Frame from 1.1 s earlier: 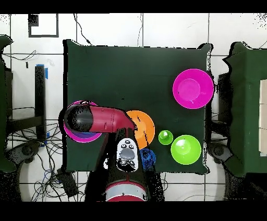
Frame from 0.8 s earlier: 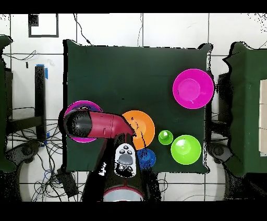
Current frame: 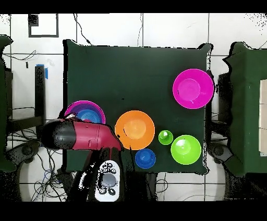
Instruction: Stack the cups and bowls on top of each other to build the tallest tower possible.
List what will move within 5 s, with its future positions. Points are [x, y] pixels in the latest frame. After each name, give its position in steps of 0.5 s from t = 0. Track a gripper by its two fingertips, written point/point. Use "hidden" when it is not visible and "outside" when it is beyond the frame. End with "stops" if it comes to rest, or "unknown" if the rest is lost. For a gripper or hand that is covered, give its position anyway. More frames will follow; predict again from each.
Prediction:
small red cup: [85, 127] [85, 127] [89, 126] [93, 127] [94, 126] [92, 128] [88, 132] [88, 132] [88, 132] hidden hidden
gripper: [82, 122]/[82, 122] [81, 122]/[81, 122] [88, 122]/[88, 122] [94, 121]/[94, 121] [93, 121]/[93, 121] [89, 124]/[89, 124] [84, 127]/[84, 127] [83, 127]/[83, 127] [85, 128]/[85, 128] [89, 126]/[89, 126] [88, 122]/[88, 122]

